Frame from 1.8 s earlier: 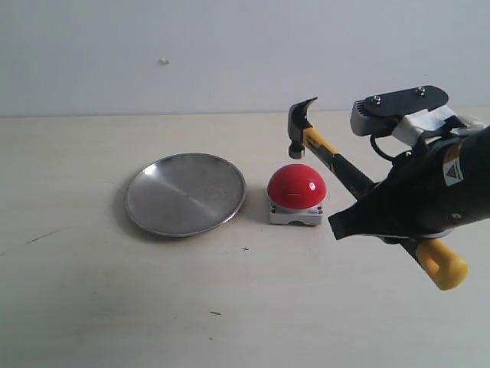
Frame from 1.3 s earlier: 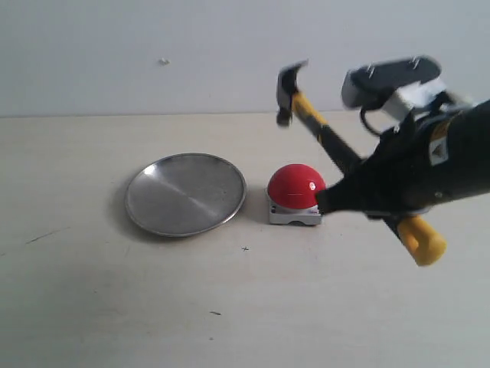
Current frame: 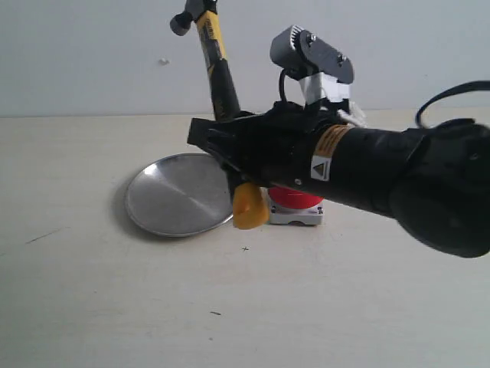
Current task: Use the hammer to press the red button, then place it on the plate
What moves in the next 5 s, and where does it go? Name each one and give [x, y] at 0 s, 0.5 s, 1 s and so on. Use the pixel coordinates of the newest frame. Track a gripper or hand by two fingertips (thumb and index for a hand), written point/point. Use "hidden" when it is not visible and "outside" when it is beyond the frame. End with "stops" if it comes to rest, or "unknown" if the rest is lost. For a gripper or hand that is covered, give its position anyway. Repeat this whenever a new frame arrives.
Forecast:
black and yellow claw hammer: [225, 111] [207, 159] [176, 161] [182, 186] [182, 191] [179, 192] [181, 194] [187, 197] stops
robot's right gripper: [195, 134]/[214, 138] [181, 175]/[193, 185] [145, 169]/[157, 179] [156, 191]/[167, 201] [149, 192]/[161, 202] [151, 199]/[165, 210] [148, 196]/[175, 218] [160, 189]/[193, 215] [157, 194]/[181, 199] [151, 207]/[152, 207] [277, 268]/[277, 268]

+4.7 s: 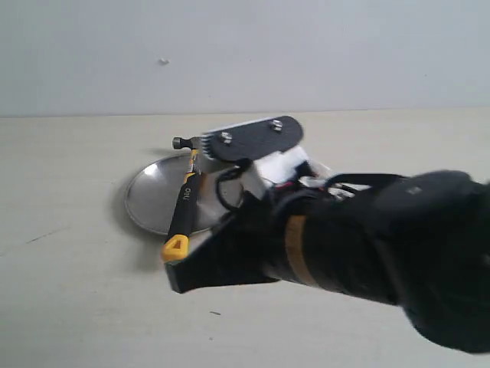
robot's right gripper: [203, 235]/[203, 235] [290, 275]/[290, 275] [320, 234]/[320, 234] outside outside outside outside outside stops

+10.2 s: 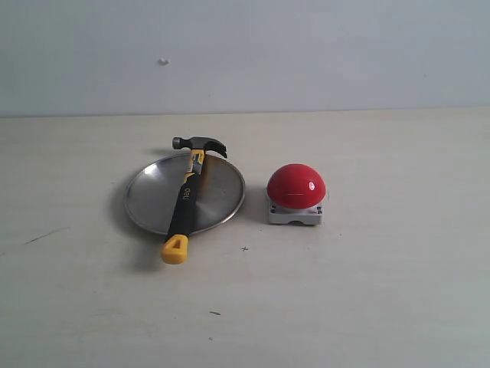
human hand: outside outside outside outside outside outside outside [405, 308]/[364, 299] [297, 271]/[252, 251] [225, 249]/[179, 225] [271, 264]/[226, 247]

